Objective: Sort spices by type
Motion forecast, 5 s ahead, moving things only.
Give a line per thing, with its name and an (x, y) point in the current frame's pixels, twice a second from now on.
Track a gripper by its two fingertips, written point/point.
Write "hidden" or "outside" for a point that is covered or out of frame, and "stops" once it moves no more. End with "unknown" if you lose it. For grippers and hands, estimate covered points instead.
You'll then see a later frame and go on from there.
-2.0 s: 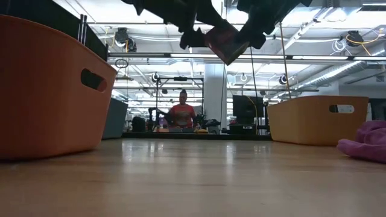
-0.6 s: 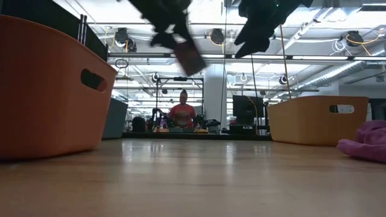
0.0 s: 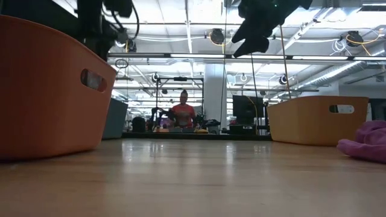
red rectangular spice tin: (93, 75) (92, 84) hidden hidden hidden hidden hidden hidden hidden hidden hidden
robot's left gripper: (87, 65)/(102, 66) (89, 87)/(103, 89) (83, 104)/(97, 106) (77, 112)/(91, 114) (77, 114)/(94, 115) (81, 103)/(98, 103) (93, 99)/(102, 99) (98, 108)/(99, 108) (98, 109)/(99, 109) (91, 102)/(92, 102) (66, 98)/(67, 99)
robot's right gripper: (233, 42)/(235, 55) (232, 42)/(235, 56) (232, 42)/(235, 56) (231, 42)/(234, 55) (232, 43)/(234, 56) (232, 44)/(235, 56) (230, 49)/(233, 61) (228, 52)/(232, 63) stops

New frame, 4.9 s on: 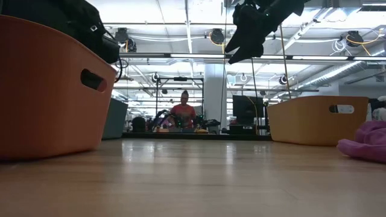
robot's left gripper: (64, 98)/(65, 98) (72, 105)/(73, 105) (73, 107)/(74, 107) (73, 107)/(74, 107) (84, 87)/(85, 87) (115, 44)/(116, 44) outside outside outside outside outside
robot's right gripper: (226, 51)/(230, 62) (226, 52)/(230, 62) (226, 52)/(230, 62) (226, 52)/(230, 62) (226, 52)/(230, 62) (229, 41)/(231, 55) outside/(252, 14) outside outside outside outside/(257, 0)

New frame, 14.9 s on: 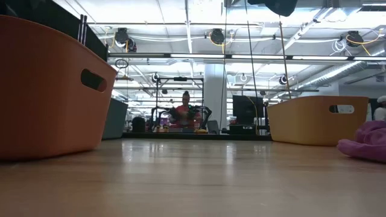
robot's left gripper: outside outside outside outside outside outside outside outside outside (91, 26)/(90, 25) (92, 35)/(91, 34)
robot's right gripper: outside/(251, 2) outside/(252, 2) outside/(252, 2) outside/(249, 5) outside outside outside outside outside (327, 22)/(308, 32) (325, 24)/(307, 35)

